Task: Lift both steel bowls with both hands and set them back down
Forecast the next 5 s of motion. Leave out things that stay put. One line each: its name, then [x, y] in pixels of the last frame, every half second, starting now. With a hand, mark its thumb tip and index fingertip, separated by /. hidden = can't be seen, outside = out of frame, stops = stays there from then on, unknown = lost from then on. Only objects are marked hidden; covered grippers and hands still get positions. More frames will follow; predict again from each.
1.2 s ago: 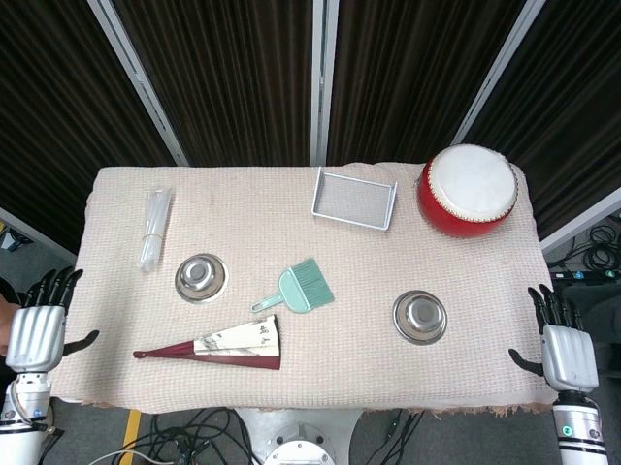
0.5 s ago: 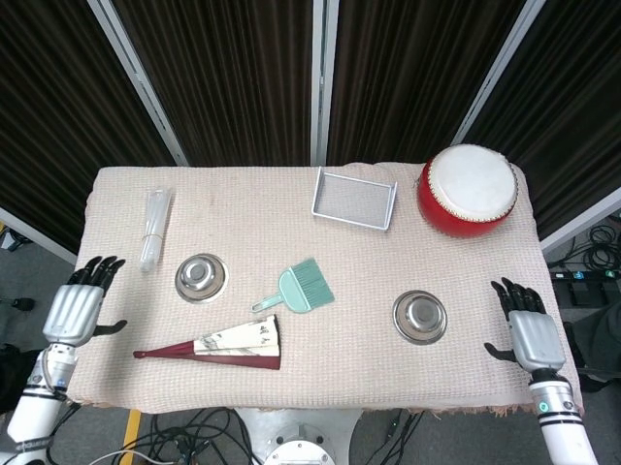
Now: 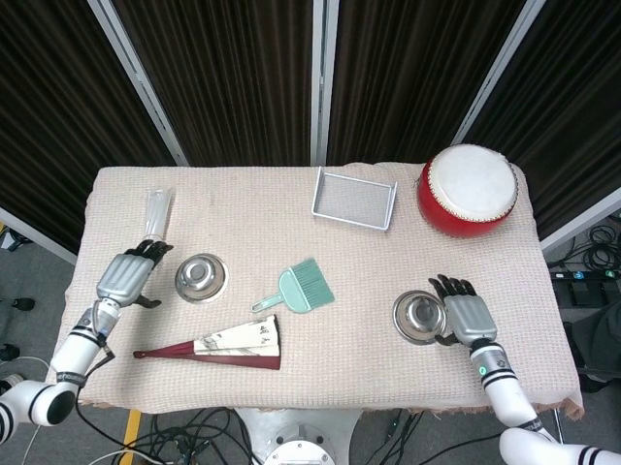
steel bowl: [201, 278] [201, 278] [201, 278] [201, 279] [202, 277] [214, 257] [238, 245] [254, 242] [263, 240] [257, 237] [232, 237]
steel bowl: [420, 317] [420, 317] [420, 316] [420, 315] [419, 310] [417, 292] [397, 253] [339, 242] [304, 242] [310, 238] [335, 253]
left hand: [160, 302]/[173, 247] [181, 306]/[195, 254] [188, 304]/[206, 255] [192, 301]/[213, 256] [195, 296]/[210, 256] [209, 281]/[212, 236] [236, 273]/[231, 220] [253, 270]/[249, 217] [262, 268]/[257, 215] [257, 264]/[251, 210] [229, 264]/[223, 211]
right hand: [436, 337]/[429, 279] [424, 334]/[414, 286] [422, 333]/[410, 287] [421, 332]/[409, 287] [420, 327]/[410, 284] [416, 313]/[415, 269] [394, 280]/[404, 227] [337, 270]/[342, 215] [302, 271]/[303, 214] [308, 267]/[309, 210] [334, 281]/[335, 224]

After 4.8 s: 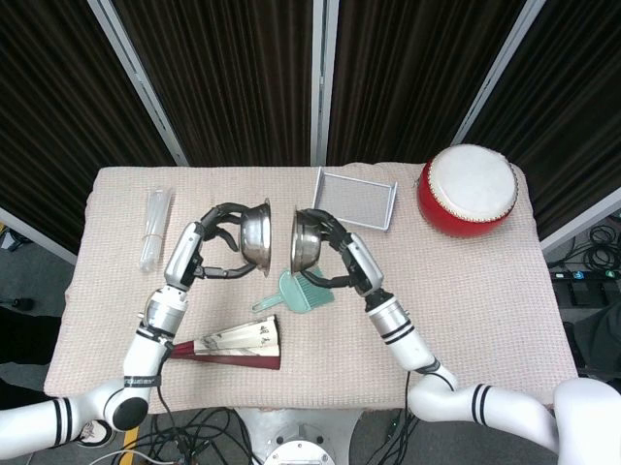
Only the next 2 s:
steel bowl: [256, 237] [210, 246] [196, 268] [199, 278] [200, 277]
steel bowl: [306, 241] [372, 280] [406, 314] [403, 317] [400, 315]
left hand: [255, 264]/[249, 209] [204, 272]/[204, 224] [186, 289]/[200, 249] [185, 294]/[203, 248] [180, 290]/[197, 232]
right hand: [302, 270]/[303, 212] [373, 306]/[372, 253] [407, 337]/[401, 289] [407, 337]/[402, 281] [409, 331]/[408, 268]

